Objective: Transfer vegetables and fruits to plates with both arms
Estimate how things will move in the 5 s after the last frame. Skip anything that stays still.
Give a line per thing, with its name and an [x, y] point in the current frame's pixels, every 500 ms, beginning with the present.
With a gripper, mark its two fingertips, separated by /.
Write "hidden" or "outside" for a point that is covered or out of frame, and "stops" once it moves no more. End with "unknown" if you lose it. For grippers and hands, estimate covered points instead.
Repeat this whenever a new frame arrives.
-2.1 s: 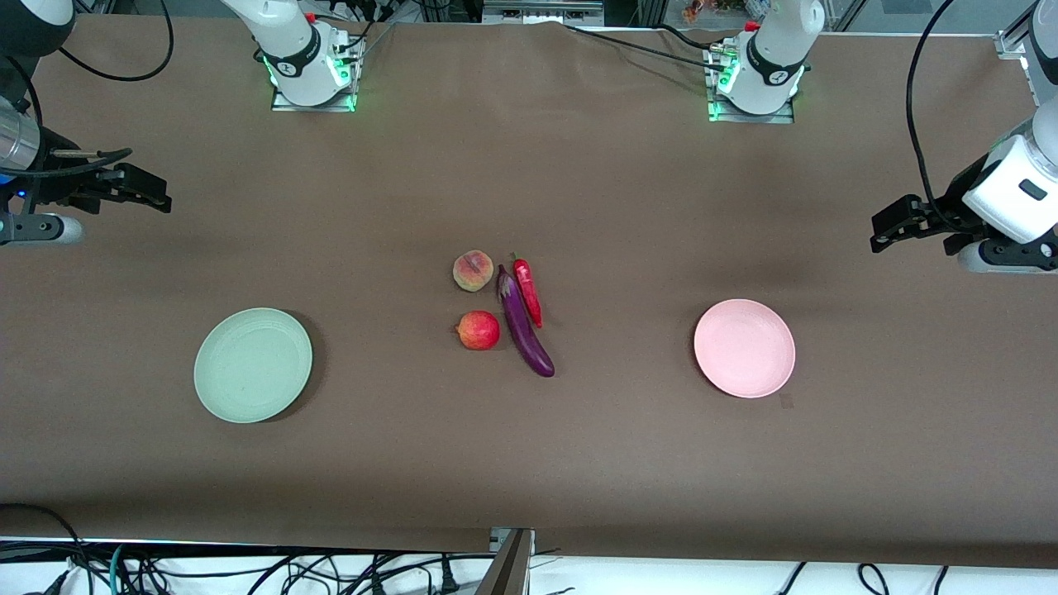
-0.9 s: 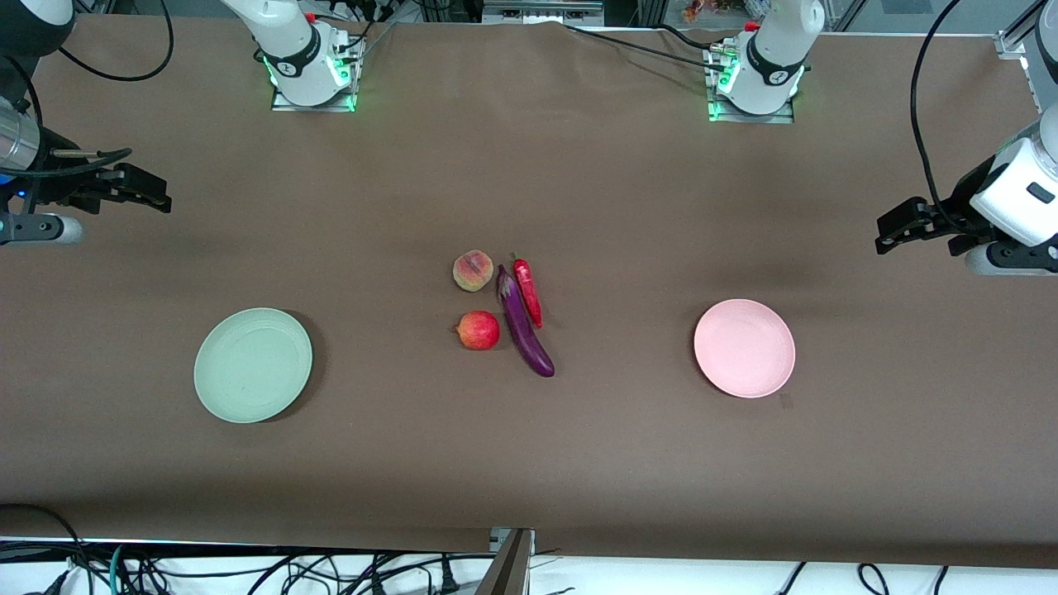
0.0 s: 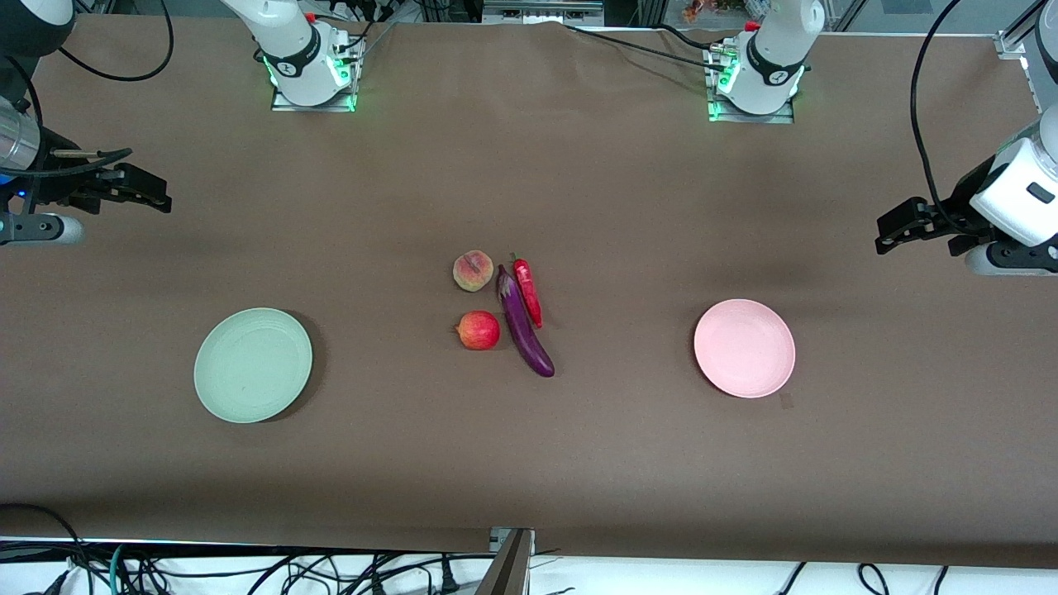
robot's left gripper: [880, 247]/[947, 248] [880, 247]/[947, 248] [880, 247]/[947, 248] [880, 247]/[947, 248] [880, 247]/[947, 248] [880, 247]/[947, 248] [880, 247]/[947, 248] [880, 247]/[947, 248] [872, 246]/[938, 248] [862, 244]/[925, 248] [861, 244]/[925, 248]

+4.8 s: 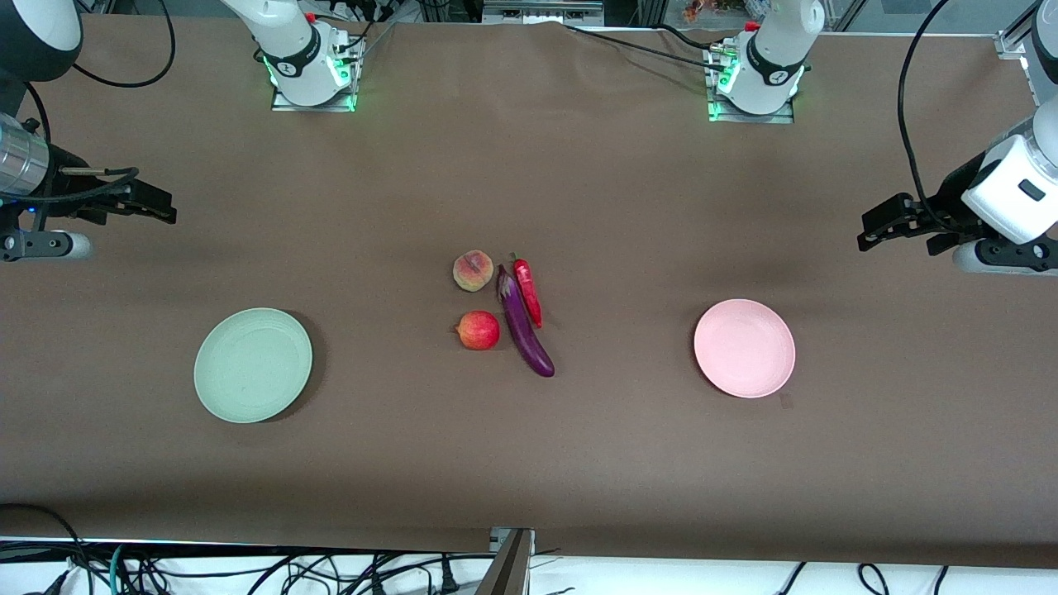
red chili pepper: [527, 291] [527, 291] [527, 291] [527, 291] [527, 291] [527, 291] [527, 291] [527, 291] [527, 291] [528, 291] [555, 301]
robot's left gripper: [862, 244]/[925, 248] [854, 241]/[917, 246] [814, 233]/[876, 241] [791, 239]/[848, 247] [747, 228]/[800, 225] [616, 269]/[661, 258] [540, 256]/[578, 238] [523, 273]/[558, 252] [515, 288]/[548, 266] [518, 287]/[541, 272] [541, 301]/[553, 295]
robot's right gripper: [107, 218]/[171, 218] [104, 218]/[168, 218] [121, 230]/[183, 228] [158, 250]/[213, 248] [204, 262]/[253, 260] [282, 285]/[327, 286] [348, 285]/[391, 291] [389, 289]/[431, 300] [424, 288]/[463, 302] [433, 281]/[472, 295] [442, 275]/[480, 289]

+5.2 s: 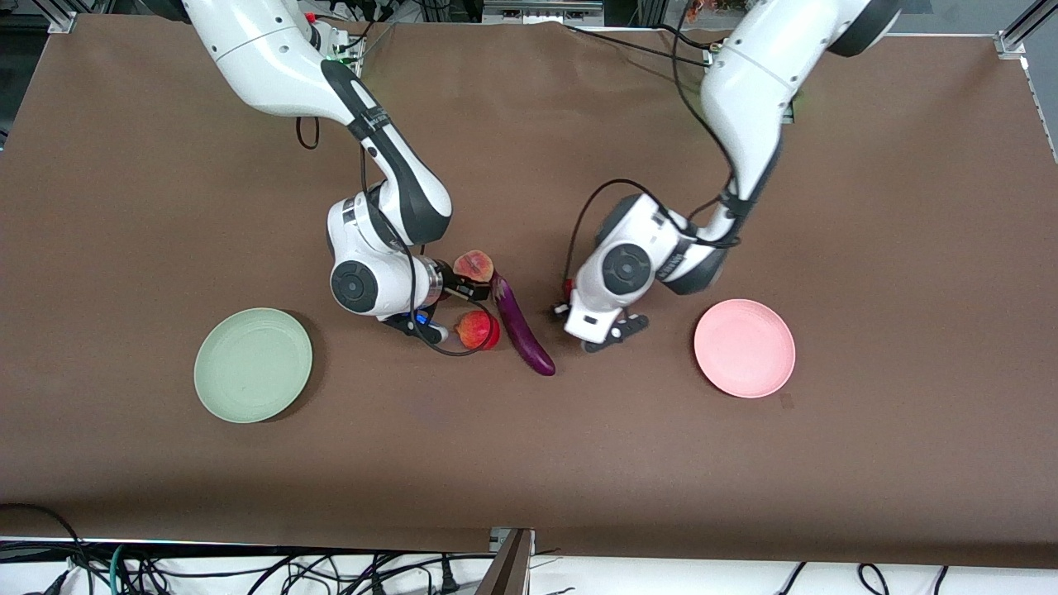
peach: [473, 269] [474, 269] [474, 269] [469, 270] [442, 274] [416, 277] [361, 289] [251, 331] [236, 351] stops
red chili pepper: [572, 307] [686, 326] [745, 347] stops
purple eggplant: [521, 324] [521, 324] [521, 324] [521, 324] [521, 324] [521, 324] [521, 324] [520, 321] [525, 315] [539, 322] [555, 329]
robot's left gripper: [569, 307]/[582, 301] [685, 322]/[700, 322] [732, 339]/[746, 341] [700, 336]/[739, 339] [622, 324]/[658, 313] [541, 326]/[572, 301] [514, 326]/[539, 297] [511, 330]/[533, 306] [510, 326]/[528, 308] [515, 325]/[527, 315] [543, 337]/[556, 329]
robot's right gripper: [443, 272]/[482, 286] [451, 265]/[489, 279] [448, 260]/[486, 274] [453, 258]/[491, 272] [454, 262]/[490, 275] [451, 269]/[483, 281] [333, 286]/[370, 293] [231, 331]/[265, 332] [218, 350]/[253, 348] [199, 364]/[241, 362] [209, 374]/[253, 371]

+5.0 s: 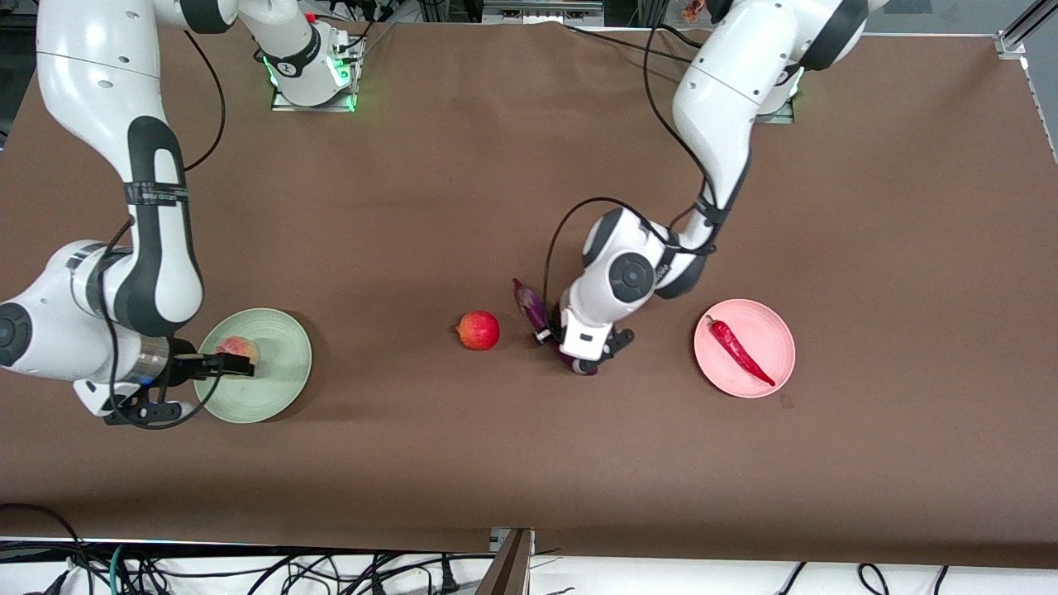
red pomegranate: [478, 331] [478, 331] [478, 331] [478, 331] [478, 331] [478, 331] [478, 331] [479, 332] [436, 340] [353, 354] [271, 369]
red chili pepper: [741, 350] [741, 350] [740, 350] [739, 350] [736, 349] [736, 349] [734, 350] [724, 349] stops
purple eggplant: [552, 329] [642, 325] [746, 343] [778, 334] [763, 331] [759, 331] [758, 330] [752, 329] stops
robot's left gripper: [541, 336]/[554, 328] [628, 335]/[644, 331] [735, 343]/[750, 344] [764, 332]/[778, 333] [749, 329]/[762, 330] [745, 328]/[758, 329] [745, 328]/[759, 329] [738, 329]/[771, 331] [739, 334]/[773, 334] [785, 314]/[829, 322] [828, 242]/[891, 253]
robot's right gripper: [207, 374]/[251, 371] [314, 359]/[357, 365] [394, 340]/[438, 353] [434, 342]/[477, 356] [448, 335]/[490, 348] [455, 330]/[498, 342] [456, 327]/[497, 338] [463, 323]/[500, 331] [461, 325]/[498, 333] [388, 351]/[429, 357] [252, 364]/[296, 363]

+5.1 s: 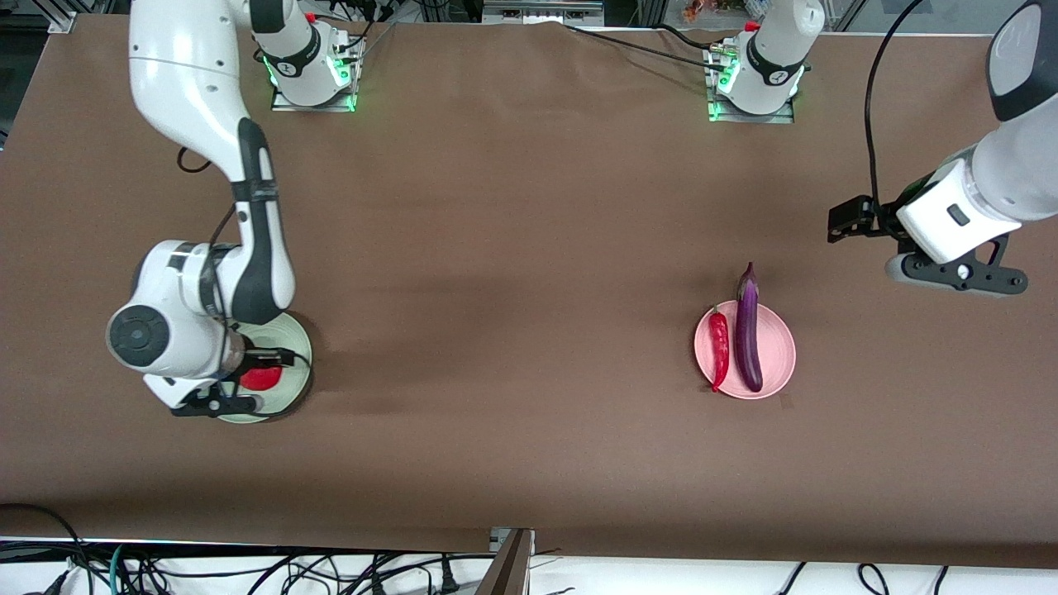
red pomegranate: [261, 370] [265, 366] [275, 363] [279, 363] stops
robot's left gripper: [831, 237]/[895, 248] [828, 215]/[893, 224] [829, 216]/[895, 225] [866, 221]/[934, 227] [867, 224]/[935, 229] stops
robot's right gripper: [242, 363]/[285, 362] [253, 360]/[295, 357] [257, 357]/[297, 355] [243, 370]/[290, 367] [205, 347]/[256, 345] [157, 280]/[215, 274] [143, 232]/[202, 225] [101, 204]/[165, 198] [95, 205]/[162, 198] [100, 209]/[167, 201] [101, 217]/[168, 208]

